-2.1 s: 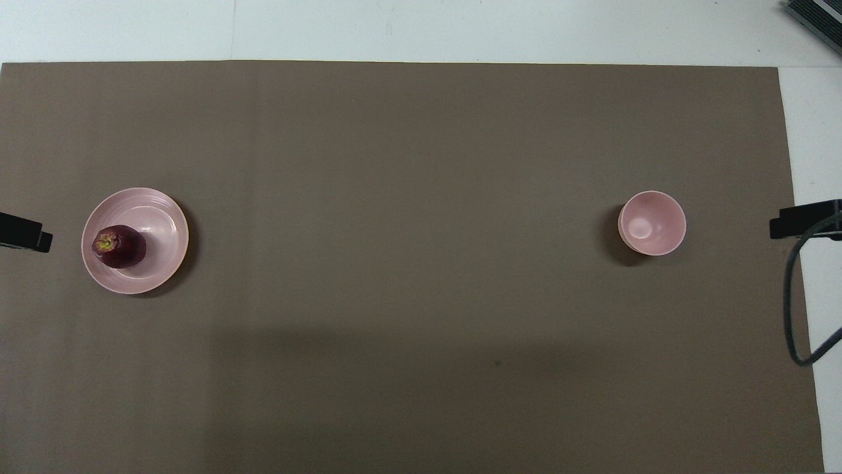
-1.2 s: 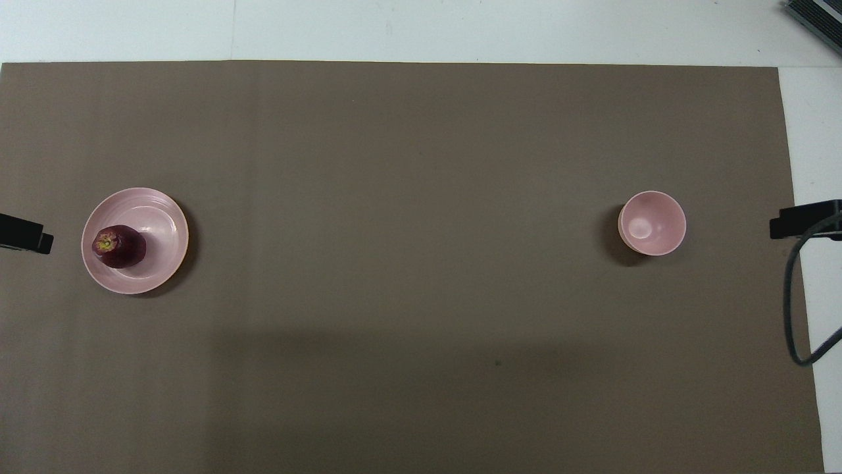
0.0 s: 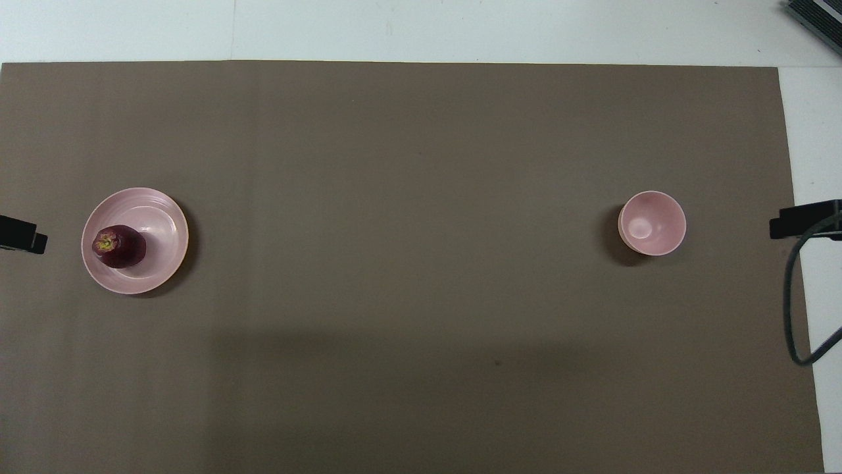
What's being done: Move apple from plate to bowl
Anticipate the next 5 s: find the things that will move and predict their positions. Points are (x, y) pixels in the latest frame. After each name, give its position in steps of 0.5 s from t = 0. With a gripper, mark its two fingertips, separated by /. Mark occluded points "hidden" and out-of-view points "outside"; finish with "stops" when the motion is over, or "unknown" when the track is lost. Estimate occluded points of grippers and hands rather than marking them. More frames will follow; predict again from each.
robot's left gripper: (36, 244)/outside (36, 244)/outside (36, 244)/outside (55, 252)/outside (102, 241)/(37, 235) (82, 236)/(19, 236) (118, 238)/(64, 236) (135, 242)/(87, 237) (142, 247)/(95, 242) (142, 250)/(104, 247) (128, 258)/(90, 256)

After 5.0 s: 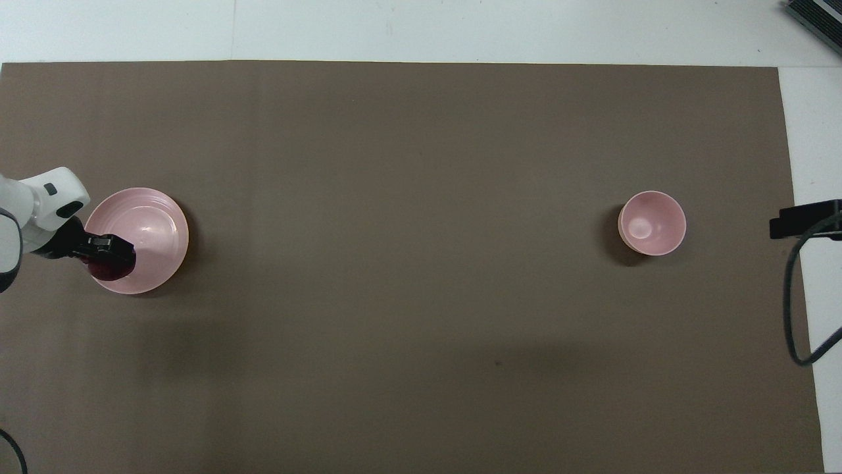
dark red apple: (111, 259) (123, 254) (149, 250) (214, 249) (286, 244) (365, 244) (466, 243) (545, 260) (574, 268) (595, 272) (603, 273)
robot's left gripper: (129, 259)/(91, 257) (130, 241)/(89, 243) (171, 245)/(130, 256) (236, 237)/(201, 267) (307, 225)/(275, 266) (383, 219)/(352, 272) (486, 211)/(467, 274) (562, 231)/(550, 295) (591, 239)/(584, 303) (607, 240)/(604, 304) (610, 238)/(609, 303)
robot's right gripper: outside/(773, 228) outside/(773, 228) outside/(767, 245) (828, 256)/(753, 252) (700, 239)/(654, 237) (617, 239)/(599, 230) (591, 227)/(589, 207) (582, 248)/(586, 221) (592, 254)/(599, 223) (588, 266)/(595, 237) (585, 266)/(590, 242)

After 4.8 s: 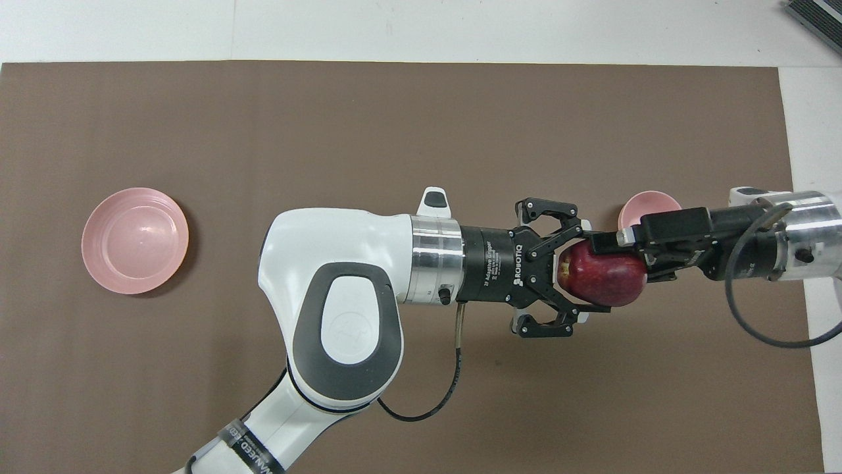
dark red apple: (603, 273) (603, 274) (604, 279) (632, 296) (679, 281) (679, 243) (672, 221) (664, 220) (660, 221) (657, 222) (653, 223)
robot's left gripper: (609, 238)/(608, 303) (610, 237)/(609, 305) (608, 231)/(607, 311) (543, 192)/(542, 266) (471, 180)/(458, 245) (356, 187)/(334, 242) (264, 168)/(248, 224) (224, 168)/(206, 224) (220, 170)/(201, 225) (222, 175)/(200, 230) (192, 183)/(159, 233)
robot's right gripper: (585, 266)/(591, 241) (585, 266)/(590, 243) (585, 271)/(587, 249) (617, 286)/(606, 276) (682, 268)/(656, 272) (694, 223)/(657, 241) (687, 189)/(652, 214) (673, 195)/(640, 218) (671, 204)/(638, 226) (668, 212)/(636, 233) (667, 214)/(635, 234)

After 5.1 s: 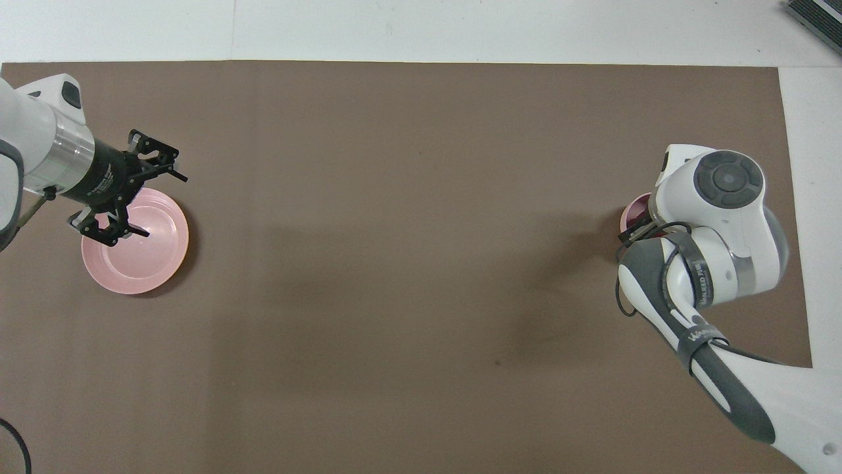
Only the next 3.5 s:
robot's left gripper: (182, 180)/(148, 230) (155, 163)/(114, 216) (134, 181)/(71, 214) (125, 214)/(55, 223) (118, 224)/(45, 228) (116, 234)/(43, 238) (112, 234)/(36, 237) (106, 222)/(30, 220)
robot's right gripper: (669, 213)/(635, 235) (674, 209)/(634, 234) (700, 199)/(649, 217) (746, 206)/(683, 208) (839, 235)/(762, 230) outside/(776, 237) (839, 248)/(761, 246) (841, 247)/(764, 245)

